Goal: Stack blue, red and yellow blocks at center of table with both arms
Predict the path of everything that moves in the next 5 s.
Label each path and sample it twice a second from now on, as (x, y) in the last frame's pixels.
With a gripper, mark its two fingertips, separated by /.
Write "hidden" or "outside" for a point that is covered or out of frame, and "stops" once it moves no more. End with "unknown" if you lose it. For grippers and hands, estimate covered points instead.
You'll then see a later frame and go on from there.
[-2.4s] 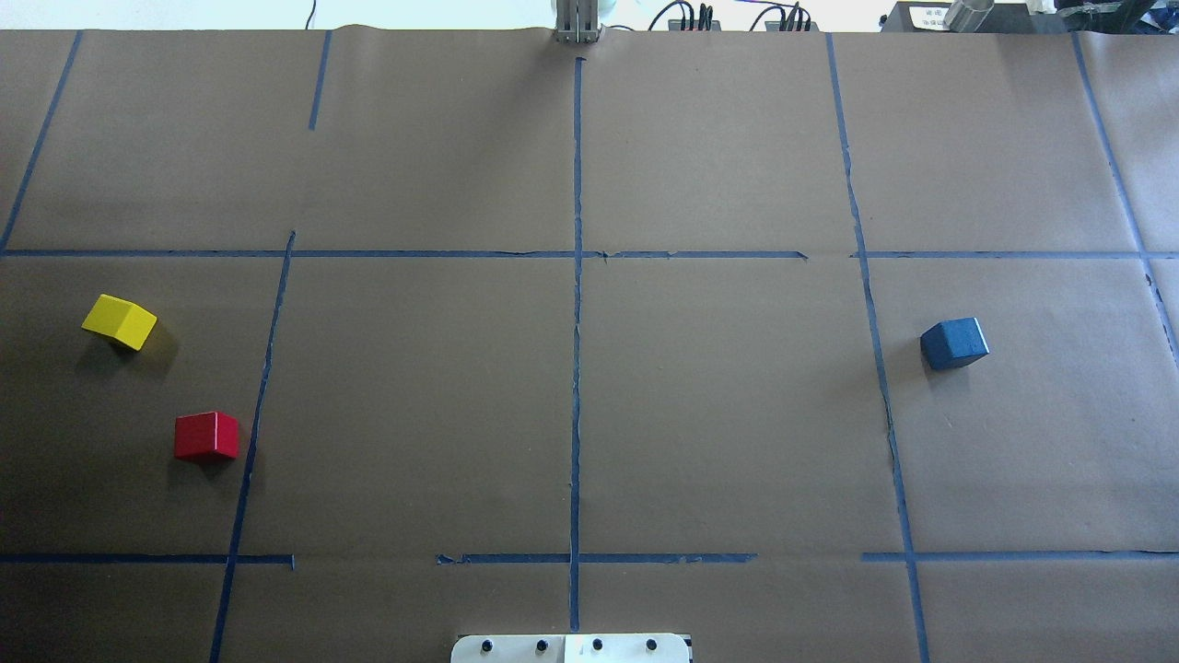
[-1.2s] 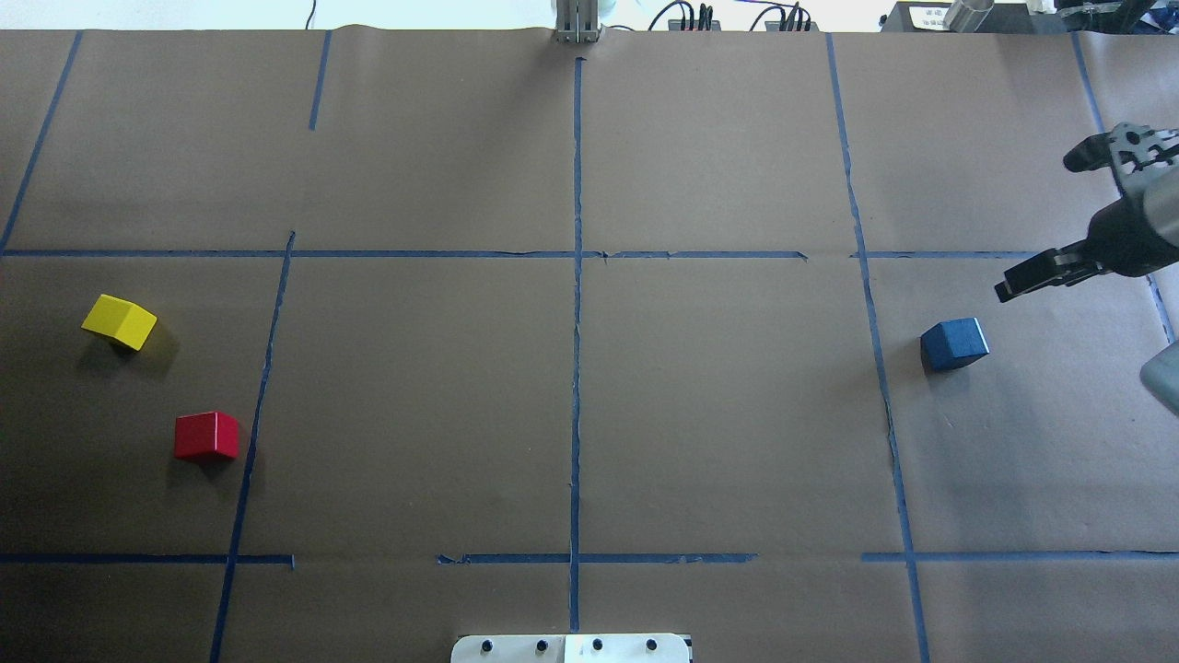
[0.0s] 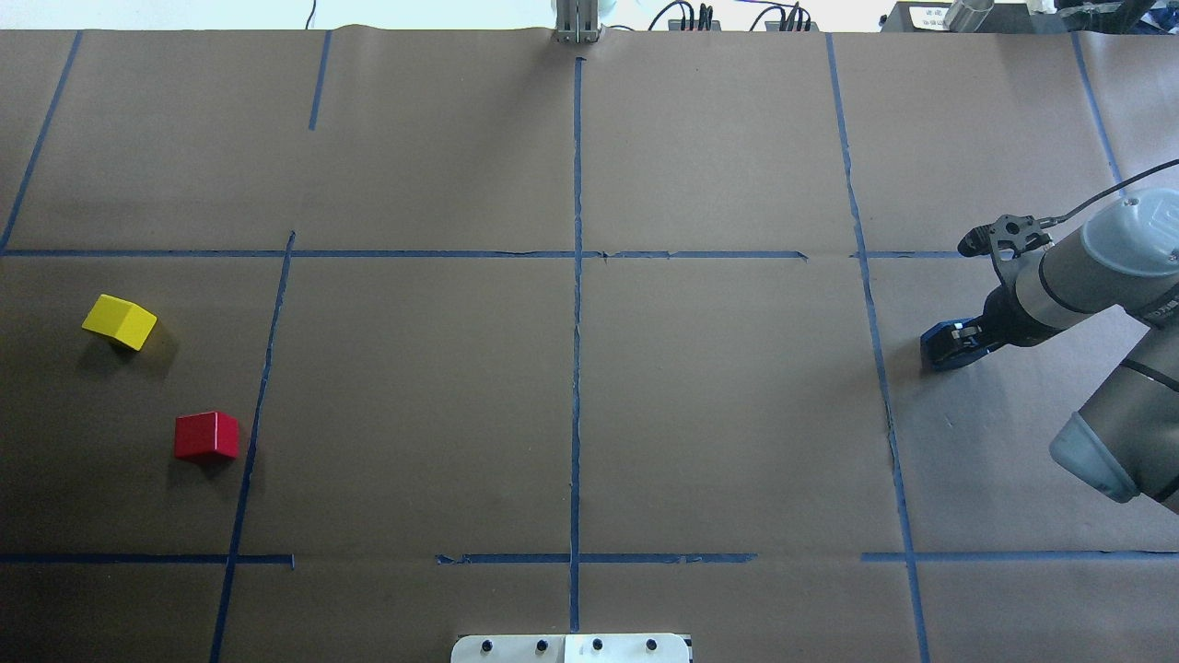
blue block: (954, 343) (920, 325) (799, 312) (640, 320) (581, 338) stops
robot's right gripper: (927, 362)/(978, 349) (910, 349)/(944, 341) (771, 325)/(808, 321) (617, 328)/(657, 330) (557, 347)/(597, 350) (556, 356)/(597, 358) (539, 346)/(607, 349) (580, 262)/(651, 264) (768, 180)/(835, 170) (1022, 196)/(1080, 171) outside

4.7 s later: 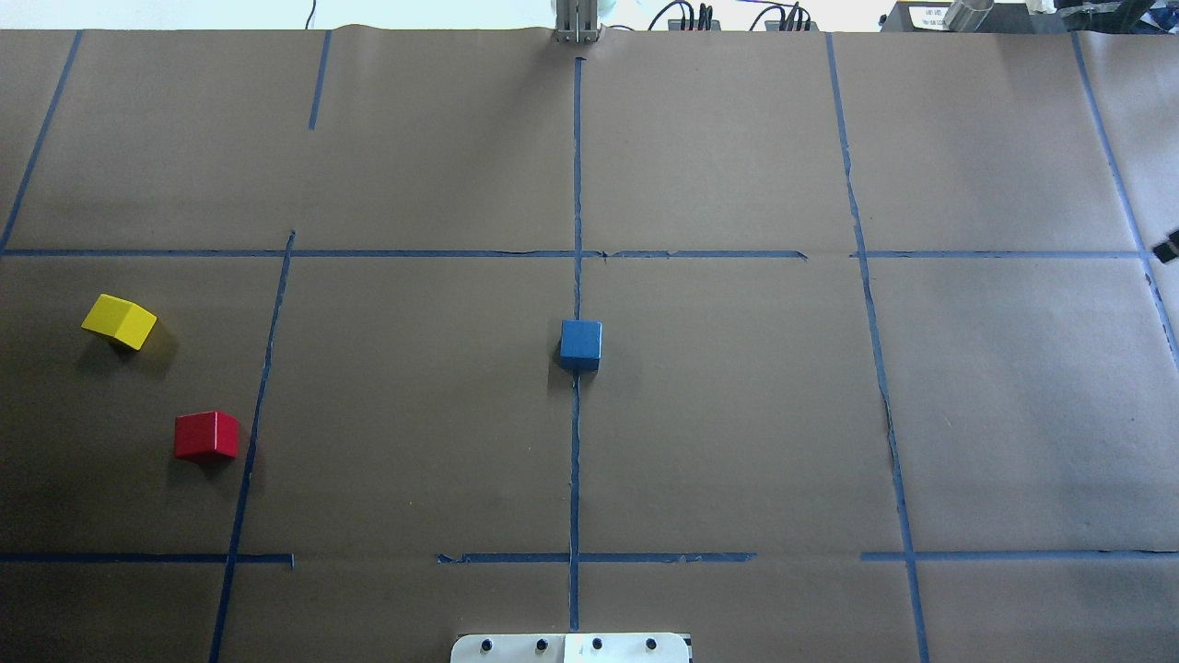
red block: (206, 435) (206, 435) (206, 435) (206, 435) (206, 435) (207, 435) (210, 436) (282, 411) (418, 365) (520, 331) (561, 326)
robot's left gripper: outside outside outside/(18, 327) (91, 406)/(166, 395) (168, 448)/(239, 433) (170, 459)/(240, 446) (182, 459)/(237, 449) (244, 439)/(287, 433) (398, 382)/(442, 382) (504, 344)/(547, 344) (542, 340)/(585, 340)
robot's right gripper: (1147, 258)/outside outside outside stops

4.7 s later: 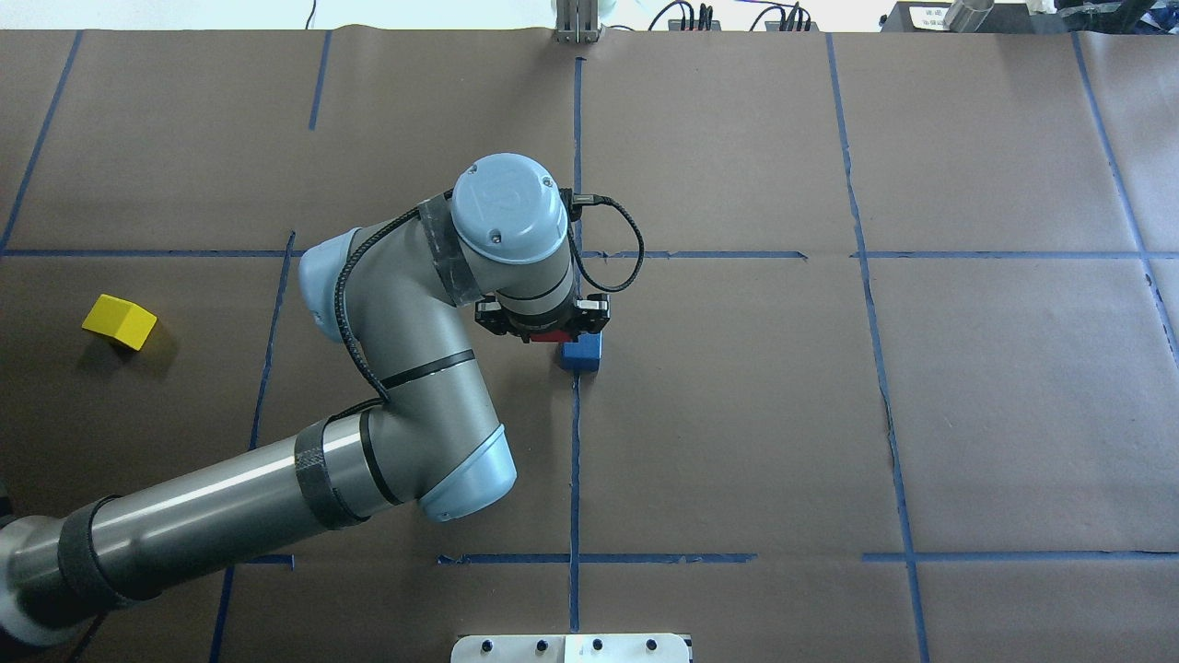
red block: (549, 320) (571, 331) stops
robot's left gripper: (529, 337)/(572, 337) (548, 347)/(590, 348) (558, 351)/(600, 352) (558, 352)/(600, 352) (547, 346)/(611, 347) (490, 304)/(564, 306) (244, 273)/(314, 294) (85, 298)/(146, 325) (67, 316)/(126, 339) (80, 314)/(140, 333) (107, 322)/(141, 333)

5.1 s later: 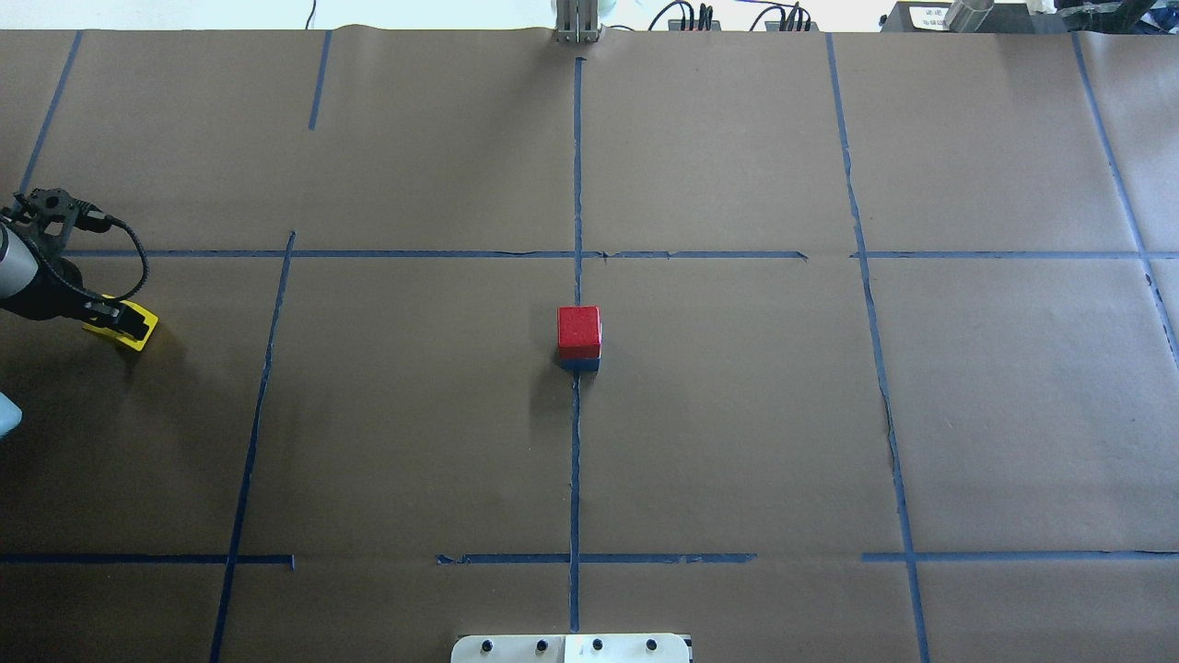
yellow block: (122, 322) (266, 310) (411, 298) (556, 286) (575, 307) (585, 324) stops
robot's left gripper: (110, 321)/(144, 332) (186, 274)/(227, 279) (382, 277)/(427, 276) (534, 291)/(579, 286) (562, 328)/(607, 324) (563, 332)/(607, 328) (559, 331)/(603, 327) (555, 329)/(606, 324) (515, 284)/(592, 279) (301, 249)/(378, 261) outside/(18, 244)

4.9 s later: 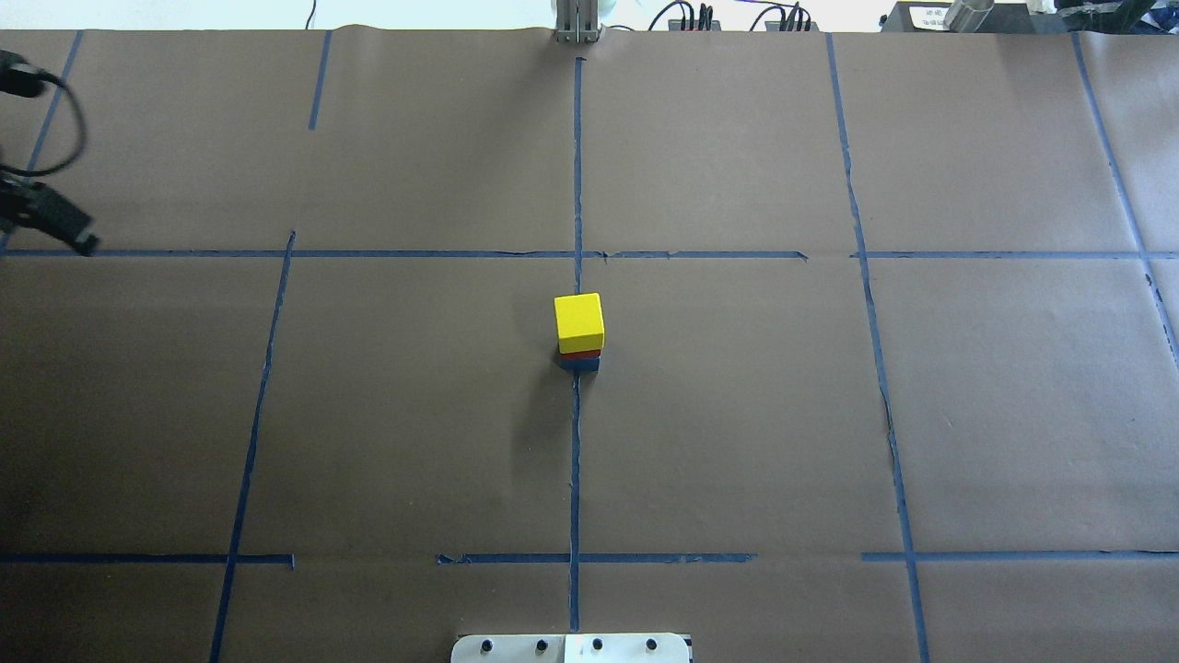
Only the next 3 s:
robot's left gripper: (26, 228)/(98, 248) outside outside stops

